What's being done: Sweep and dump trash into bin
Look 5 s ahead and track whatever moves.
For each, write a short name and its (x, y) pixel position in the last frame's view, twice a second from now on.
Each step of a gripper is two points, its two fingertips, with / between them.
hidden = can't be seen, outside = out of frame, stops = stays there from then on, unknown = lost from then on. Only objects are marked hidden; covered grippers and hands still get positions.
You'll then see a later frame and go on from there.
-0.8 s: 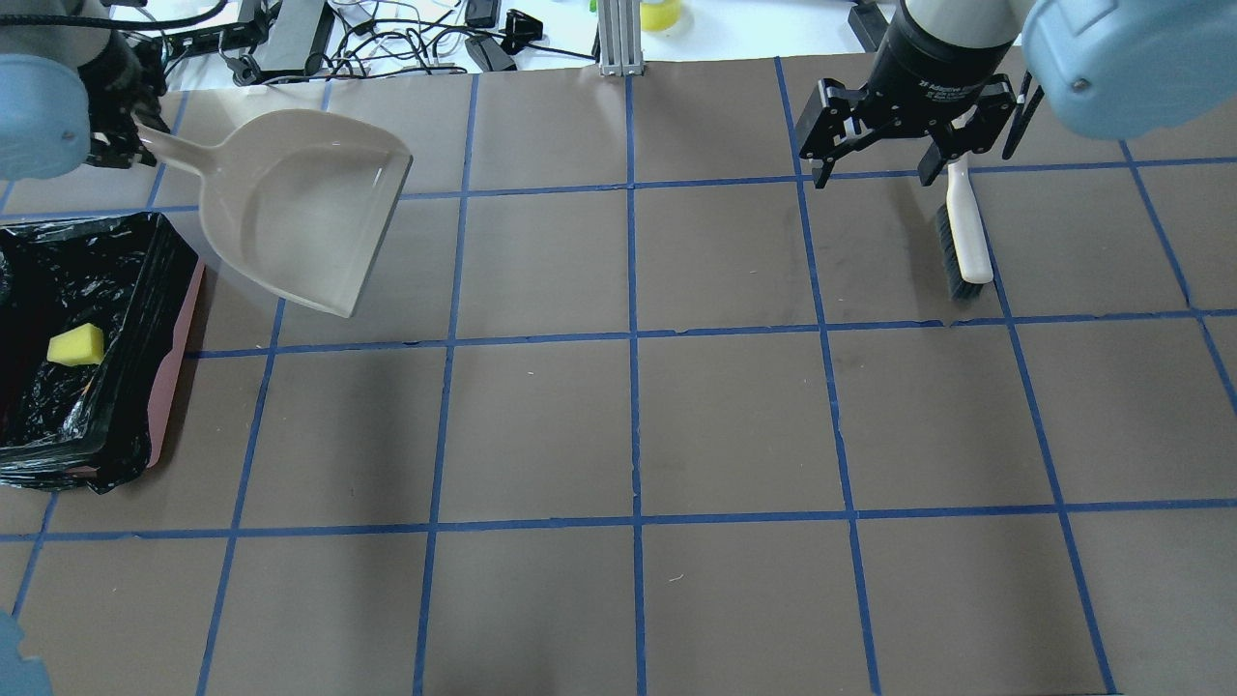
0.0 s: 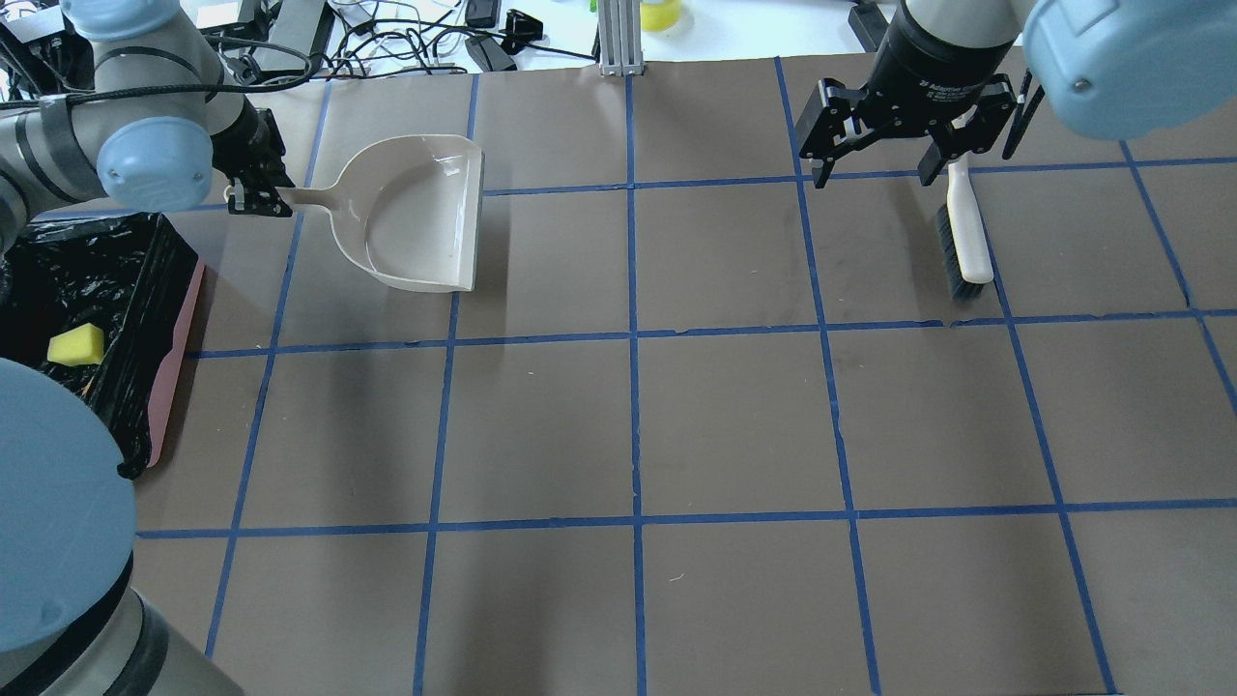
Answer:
beige dustpan: (400, 211) (429, 213) (437, 225) (439, 233) stops
robot's left gripper: (285, 215)/(288, 193) (324, 219)/(326, 198) (331, 225)/(335, 205) (330, 229)/(335, 209) (334, 233)/(338, 213) (328, 233)/(333, 206) (311, 225)/(326, 175) (227, 187)/(287, 137) (148, 223)/(240, 196) (192, 227)/(287, 199) (292, 207)/(389, 196)

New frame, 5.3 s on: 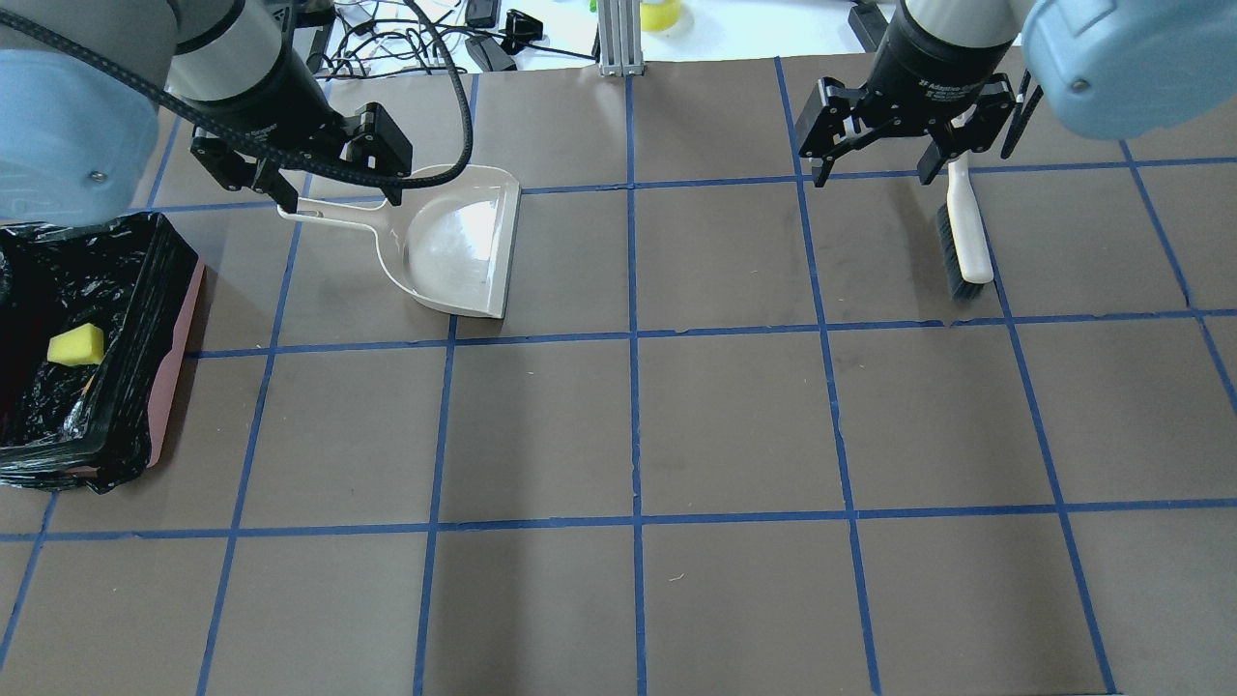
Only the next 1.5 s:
robot's left gripper: (300, 207)/(395, 199) (269, 217)/(364, 210) (257, 226)/(352, 219) (255, 235)/(351, 223)

